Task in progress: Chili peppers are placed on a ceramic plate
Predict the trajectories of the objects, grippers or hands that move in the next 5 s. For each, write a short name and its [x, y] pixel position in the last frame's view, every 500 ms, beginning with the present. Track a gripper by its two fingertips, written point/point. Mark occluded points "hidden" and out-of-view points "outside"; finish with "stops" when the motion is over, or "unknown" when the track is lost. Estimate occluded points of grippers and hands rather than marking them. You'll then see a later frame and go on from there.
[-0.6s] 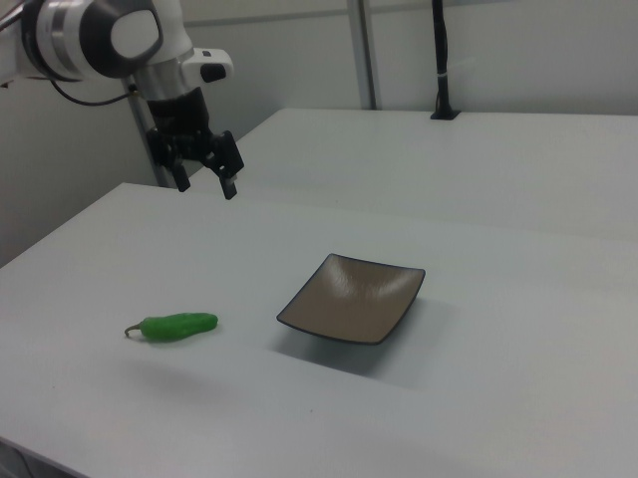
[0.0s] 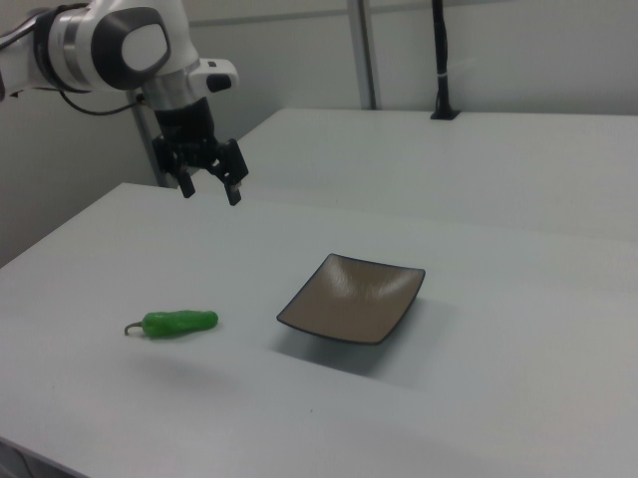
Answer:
green chili pepper: [176, 323] [176, 323] [176, 323] [176, 323] [176, 323] [176, 323] [176, 323] [178, 323] [179, 324] [192, 302] [207, 277]
gripper: [236, 203]/[193, 196] [234, 209]/[194, 201] [181, 218]/[161, 201] [163, 248]/[154, 227] [171, 282]/[166, 258] [170, 320]/[166, 296] [172, 340]/[167, 316] [173, 341]/[170, 324] [175, 339]/[172, 328] [177, 337]/[175, 327] [196, 308]/[193, 298]

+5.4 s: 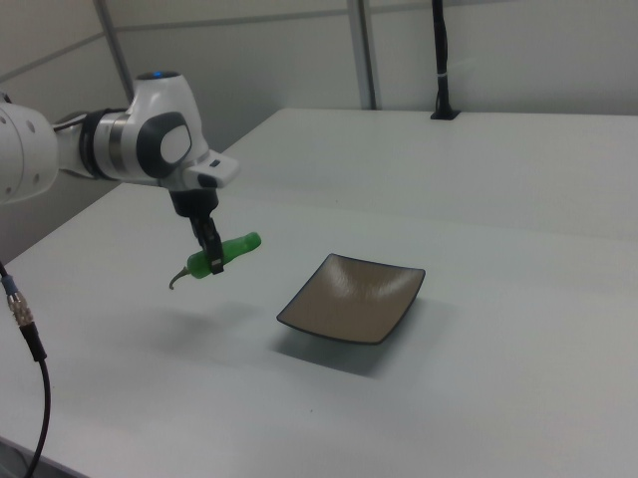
green chili pepper: [219, 256] [255, 248] [290, 241] [314, 253] [337, 268] [360, 283] [364, 288] [365, 291] stops
gripper: [219, 273]/[214, 263] [251, 263]/[241, 255] [297, 255]/[283, 249] [336, 280]/[320, 274] [361, 295]/[345, 288] [368, 302]/[354, 294] [370, 303]/[356, 294] [376, 294]/[346, 272] [321, 231]/[289, 213] [234, 195]/[199, 182] [222, 195]/[178, 189]

